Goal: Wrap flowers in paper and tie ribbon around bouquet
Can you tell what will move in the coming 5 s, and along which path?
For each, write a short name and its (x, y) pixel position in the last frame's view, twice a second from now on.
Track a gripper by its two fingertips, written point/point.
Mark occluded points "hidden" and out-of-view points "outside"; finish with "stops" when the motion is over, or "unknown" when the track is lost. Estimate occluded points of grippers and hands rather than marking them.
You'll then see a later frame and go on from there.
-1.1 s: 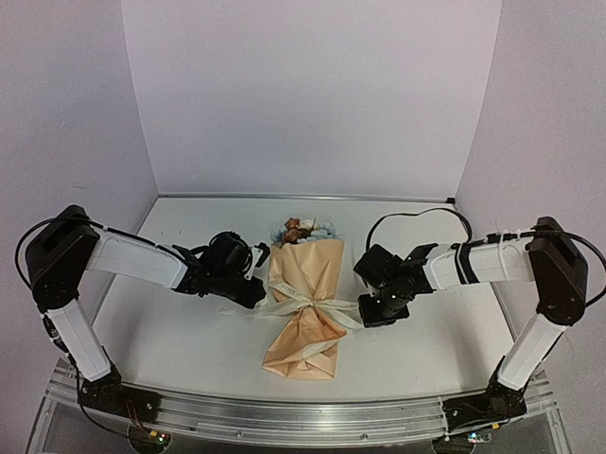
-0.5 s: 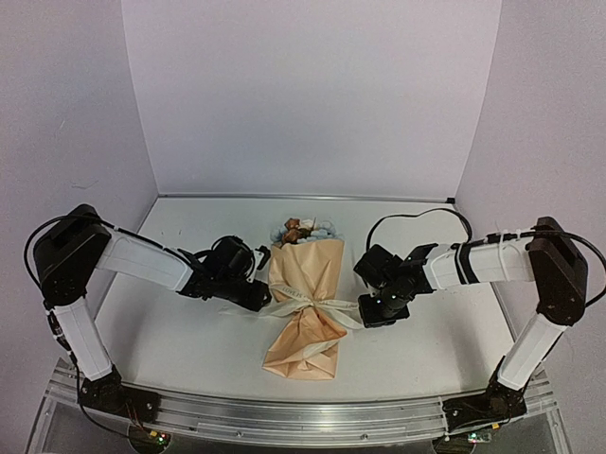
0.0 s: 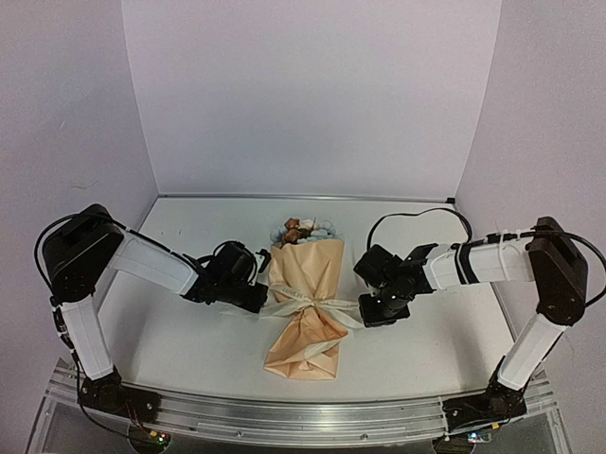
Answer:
flower bouquet in peach paper: (306, 296) (307, 295) (308, 295) (308, 294) (307, 295) (304, 296) (305, 295) (307, 293) (306, 302) (304, 315) (304, 315)
cream printed ribbon: (307, 308) (307, 307) (307, 306) (307, 305) (305, 305) (302, 305) (305, 298) (312, 286) (312, 305) (311, 328) (311, 328)
left gripper: (267, 291)/(261, 310) (258, 291)/(254, 305) (250, 291)/(247, 300) (241, 290)/(240, 295) (236, 289)/(236, 292) (233, 286)/(233, 290) (232, 267)/(232, 271) (232, 238)/(232, 242) (235, 260)/(235, 263) (246, 289)/(246, 293) (247, 262)/(247, 265)
right gripper: (360, 304)/(365, 324) (367, 308)/(370, 323) (373, 312)/(375, 322) (380, 316)/(380, 321) (381, 316)/(381, 320) (379, 316)/(379, 320) (386, 312)/(386, 316) (398, 306)/(398, 311) (391, 312)/(391, 324) (379, 314)/(375, 333) (397, 302)/(393, 316)

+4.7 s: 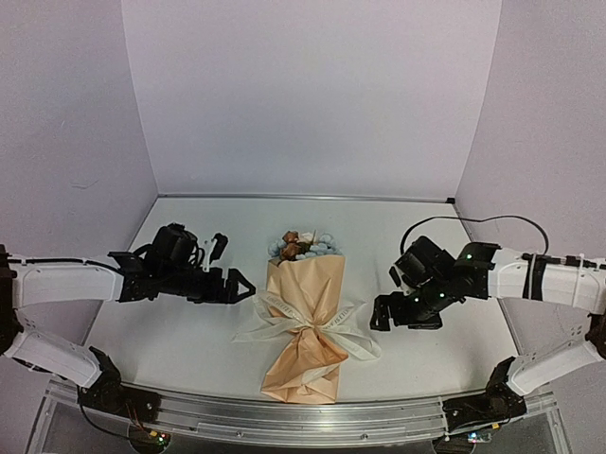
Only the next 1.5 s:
left gripper: (255, 288)/(255, 292) (240, 238)/(240, 242) (229, 197)/(229, 201) (227, 197)/(227, 201)
right gripper: (377, 309)/(371, 327) (414, 296)/(411, 306) (443, 285)/(443, 290) (442, 288)/(442, 293)

